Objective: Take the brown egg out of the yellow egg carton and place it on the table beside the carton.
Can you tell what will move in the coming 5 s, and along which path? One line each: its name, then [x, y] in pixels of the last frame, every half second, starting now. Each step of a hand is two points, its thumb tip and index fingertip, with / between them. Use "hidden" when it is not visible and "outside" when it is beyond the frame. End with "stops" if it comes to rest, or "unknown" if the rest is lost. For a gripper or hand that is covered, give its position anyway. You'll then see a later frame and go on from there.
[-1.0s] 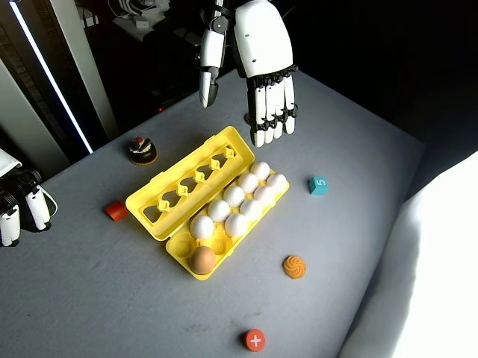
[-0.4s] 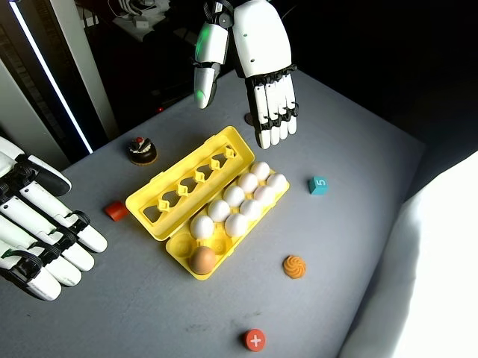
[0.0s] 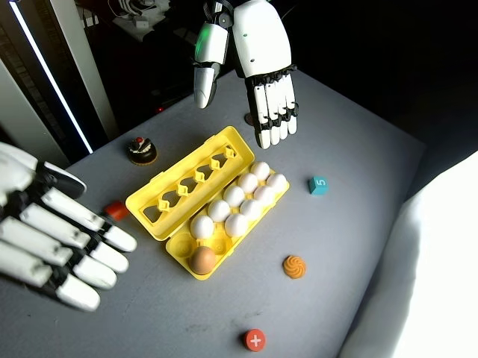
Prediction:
left robot hand: [82, 190]/[133, 245] [106, 240]/[151, 274] [155, 263]/[196, 287] [174, 258]/[211, 276] [188, 254]/[223, 266] [190, 254]/[220, 266] [191, 254]/[217, 266] [193, 260]/[222, 273] [177, 288]/[209, 302] [162, 301]/[194, 314] [166, 298]/[198, 310]

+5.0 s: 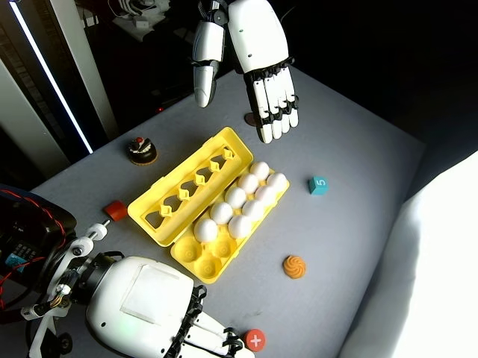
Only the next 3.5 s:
brown egg: hidden hidden hidden hidden [176, 297] [150, 296] [139, 296] [143, 295]
left robot hand: [166, 298]/[198, 310] [163, 297]/[199, 310] [157, 295]/[199, 309] [149, 291]/[193, 308] [140, 287]/[186, 307] [59, 272]/[106, 302] [19, 235]/[49, 256] [7, 216]/[31, 238]

